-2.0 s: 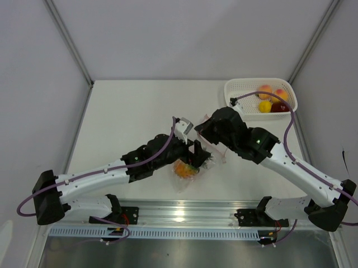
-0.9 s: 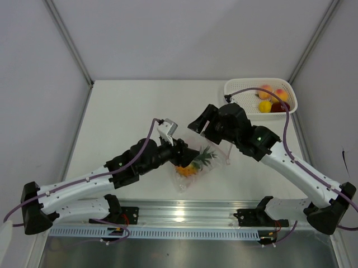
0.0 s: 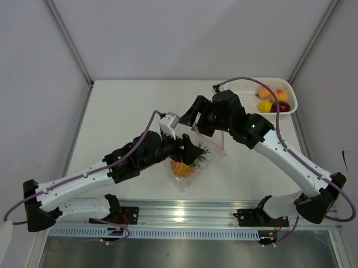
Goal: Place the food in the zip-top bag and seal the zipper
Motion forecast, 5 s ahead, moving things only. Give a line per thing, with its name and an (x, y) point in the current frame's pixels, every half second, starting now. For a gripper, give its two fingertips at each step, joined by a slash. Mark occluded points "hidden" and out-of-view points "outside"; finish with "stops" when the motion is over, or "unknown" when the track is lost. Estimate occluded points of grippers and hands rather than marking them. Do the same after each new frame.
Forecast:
clear zip-top bag: (195, 159) (199, 160) (207, 163) (189, 164) (177, 161) (176, 156) (177, 155) (174, 155) (173, 155) stops
toy pineapple: (189, 162) (192, 162) (198, 164) (183, 163) (172, 159) (166, 155) (164, 155) stops
robot's left gripper: (187, 142)/(203, 150) (177, 144)/(192, 150) (178, 147)/(194, 153) (175, 147)/(191, 153) (162, 146)/(178, 152) (167, 152)/(183, 158) (191, 143)/(208, 152) (194, 148)/(209, 160) (198, 145)/(212, 157) (198, 142)/(209, 154) (196, 150)/(199, 154)
robot's right gripper: (179, 120)/(192, 127) (195, 129)/(207, 136) (216, 139)/(229, 147) (207, 173)/(217, 178) (174, 151)/(186, 158) (193, 145)/(207, 154) (234, 146)/(247, 161) (252, 149)/(262, 167) stops

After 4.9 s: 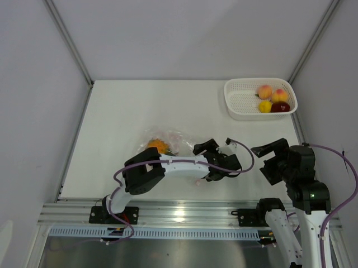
clear zip-top bag: (172, 155) (173, 152) (186, 146) (190, 139) (193, 133) (194, 125) (194, 115) (190, 114) (188, 129) (191, 129) (192, 127)
toy pineapple: (164, 154) (163, 152) (174, 152) (180, 147) (188, 146) (192, 141) (192, 131) (185, 129) (181, 143) (183, 141) (183, 140)
robot's left gripper: (196, 146)/(204, 154) (190, 143)/(190, 143) (194, 137)/(194, 137) (199, 124)/(199, 124) (180, 114)/(180, 114) (183, 110)/(183, 110) (183, 108)/(183, 108) (176, 108)/(176, 108) (185, 112)/(185, 112) (189, 108)/(189, 108) (191, 107)/(191, 107)
robot's right gripper: (253, 149)/(261, 167) (248, 149)/(259, 165) (219, 143)/(232, 153) (204, 140)/(209, 143) (208, 112)/(208, 112) (210, 109)/(210, 109) (207, 108)/(207, 108) (201, 103)/(202, 103) (194, 107)/(210, 110) (227, 77)/(245, 83) (265, 81)/(282, 91)

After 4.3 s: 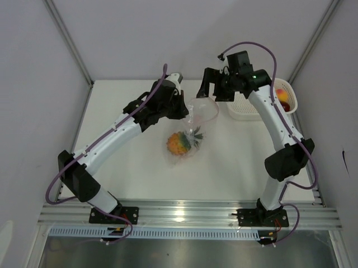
yellow pear: hidden hidden (265, 106) (265, 106) (264, 106) (263, 105) (263, 105) (249, 91) (228, 90) (214, 118) (212, 128)
robot's left gripper: (188, 112)/(188, 112) (190, 106)/(190, 106) (193, 108)/(193, 108) (194, 109)/(194, 109) (194, 109)/(194, 109) (194, 109)/(194, 109) (194, 109)/(194, 109) (195, 111)/(195, 111) (194, 113)/(194, 113) (190, 118)/(190, 118) (189, 119)/(189, 119)
robot's right gripper: (199, 96)/(216, 99) (256, 70)/(274, 79) (267, 89)/(282, 99) (259, 97)/(273, 105) (257, 101)/(271, 107) (260, 102)/(268, 105) (260, 102)/(268, 106) (251, 84)/(260, 88) (226, 89)/(235, 91) (213, 116)/(219, 119) (210, 124)/(216, 129)

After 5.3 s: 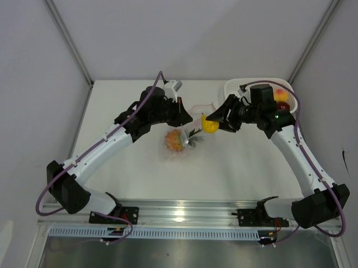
clear zip-top bag: (190, 132) (189, 135) (187, 135) (193, 134) (212, 130) (213, 137) (210, 139) stops
toy pineapple: (182, 140) (182, 141) (182, 141) (188, 140) (205, 139) (207, 146) (205, 147) stops
yellow pear: (210, 125) (205, 122) (202, 124) (203, 128) (212, 134) (207, 146) (207, 150) stops
robot's left gripper: (192, 119)/(192, 119) (196, 122)/(196, 122) (197, 121)/(197, 121) (197, 121)/(197, 121) (207, 112)/(207, 112) (198, 113)/(198, 113) (195, 115)/(202, 115) (202, 112)/(208, 113) (201, 115)/(207, 116) (205, 114)/(213, 114) (206, 113)/(215, 114)
robot's right gripper: (208, 119)/(214, 125) (203, 117)/(210, 124) (195, 129)/(204, 131) (190, 122)/(208, 126) (210, 119)/(228, 123) (199, 127)/(216, 131) (203, 120)/(221, 125) (203, 122)/(223, 125) (216, 117)/(221, 119) (217, 119)/(217, 119) (216, 118)/(216, 118)

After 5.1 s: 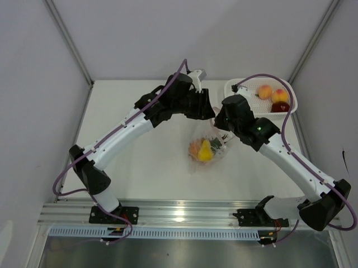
clear zip-top bag: (210, 140) (211, 139) (210, 139) (210, 140) (210, 141) (212, 139) (207, 132) stops
toy pineapple: (204, 148) (206, 147) (205, 147) (205, 147) (206, 148) (206, 148) (202, 140) stops
yellow pear: (205, 151) (207, 151) (206, 151) (205, 151) (204, 153) (201, 152) (193, 145) (191, 146) stops
robot's left gripper: (207, 114)/(215, 115) (205, 116)/(212, 118) (205, 115)/(212, 117) (209, 117)/(212, 118) (208, 120)/(208, 120) (205, 116)/(205, 116) (202, 111)/(202, 111) (200, 109)/(200, 109) (198, 112)/(198, 112) stops
robot's right gripper: (216, 118)/(216, 118) (214, 119)/(214, 119) (209, 121)/(209, 121) (208, 120)/(208, 120) (212, 121)/(214, 121) (218, 109)/(227, 111) (237, 90)/(256, 98) (252, 85)/(269, 97) (266, 83)/(281, 94) (257, 84)/(273, 91) (258, 89)/(274, 93)

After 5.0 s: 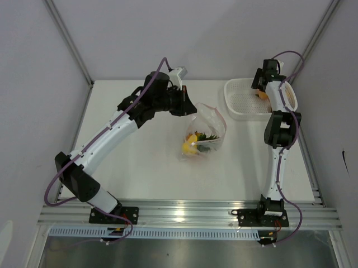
peach with green leaf: (265, 92) (265, 92) (266, 92) (260, 86) (241, 68) (220, 92) (208, 119) (195, 134) (198, 134) (198, 134) (201, 133)
robot's right gripper: (258, 89)/(274, 94) (257, 95)/(272, 98) (261, 93)/(271, 95) (261, 92)/(268, 94) (243, 71)/(252, 73) (221, 97)/(230, 97) (208, 126)/(217, 125) (206, 126)/(225, 123) (253, 95)/(273, 103) (272, 89)/(289, 99) (272, 89)/(288, 97)

